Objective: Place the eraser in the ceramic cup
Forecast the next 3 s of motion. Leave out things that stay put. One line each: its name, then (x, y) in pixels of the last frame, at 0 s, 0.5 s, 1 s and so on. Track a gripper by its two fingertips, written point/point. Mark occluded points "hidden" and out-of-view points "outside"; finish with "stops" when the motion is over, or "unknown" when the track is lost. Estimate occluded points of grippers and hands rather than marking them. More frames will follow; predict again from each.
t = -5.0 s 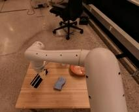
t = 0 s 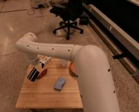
black striped eraser: (33, 74) (39, 72) (49, 67) (56, 60) (62, 55) (65, 53) (65, 52)
robot's right gripper: (38, 72)/(35, 70) (42, 69)/(42, 69) (52, 64)/(51, 64) (59, 58)/(58, 58) (64, 53)/(63, 52) (69, 50)/(67, 48) (70, 51)/(64, 45)

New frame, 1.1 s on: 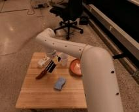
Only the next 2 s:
black striped eraser: (51, 66) (57, 59) (63, 54) (65, 52) (65, 51)
robot's right gripper: (54, 63)/(53, 63) (60, 57)/(59, 57) (65, 52)/(64, 52) (69, 50)/(67, 47) (70, 52)/(64, 45)

